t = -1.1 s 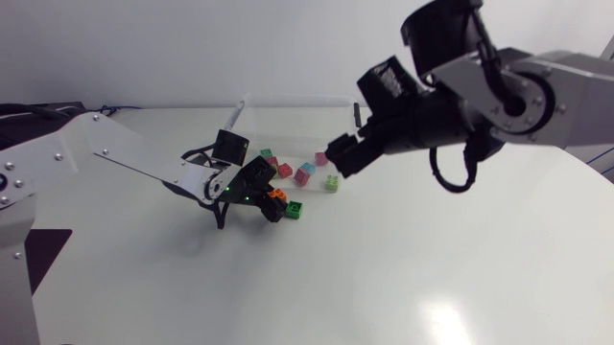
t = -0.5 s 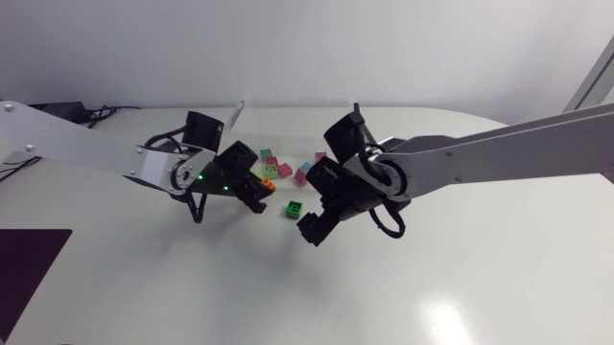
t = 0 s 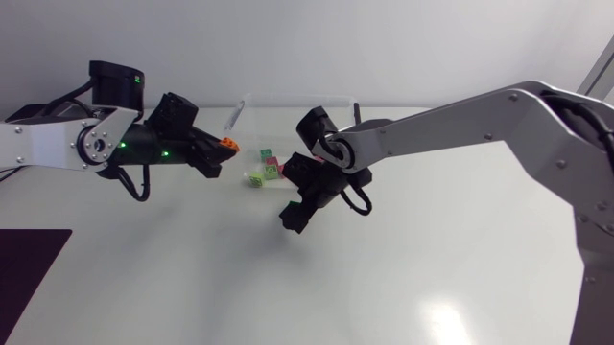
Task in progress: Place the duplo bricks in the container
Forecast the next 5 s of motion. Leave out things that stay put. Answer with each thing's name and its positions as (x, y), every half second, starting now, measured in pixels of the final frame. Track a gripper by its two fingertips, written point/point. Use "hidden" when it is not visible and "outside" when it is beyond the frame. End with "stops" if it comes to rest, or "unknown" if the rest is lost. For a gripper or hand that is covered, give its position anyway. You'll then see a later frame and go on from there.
orange duplo brick: (229, 146) (215, 110) (219, 94) (215, 92) (216, 88) (239, 120) (262, 151) (272, 164) stops
dark green duplo brick: (294, 209) hidden hidden (295, 211) (304, 218) (309, 165) (314, 112) (318, 113) (322, 149) (323, 164) (323, 164)
red duplo brick: hidden hidden hidden hidden hidden hidden (302, 175) (297, 176) (288, 177) stops
red duplo brick: (272, 163) (272, 163) (272, 163) (272, 163) (272, 163) (277, 161) (283, 160) stops
robot's left gripper: (226, 151)/(235, 158) (213, 119)/(223, 125) (216, 102)/(226, 108) (213, 100)/(223, 105) (214, 96)/(224, 102) (257, 109)/(268, 115) (241, 106)/(269, 118) (181, 83)/(219, 95) (128, 86)/(173, 99) (59, 108)/(117, 122) (23, 134)/(92, 150)
robot's right gripper: (285, 229)/(306, 205) (285, 220)/(304, 198) (287, 220)/(304, 201) (286, 215)/(296, 203) (297, 218)/(304, 210) (306, 158)/(315, 150) (312, 89)/(324, 84) (303, 115)/(323, 106) (347, 86)/(384, 71) (470, 91)/(525, 81) (533, 142)/(599, 134)

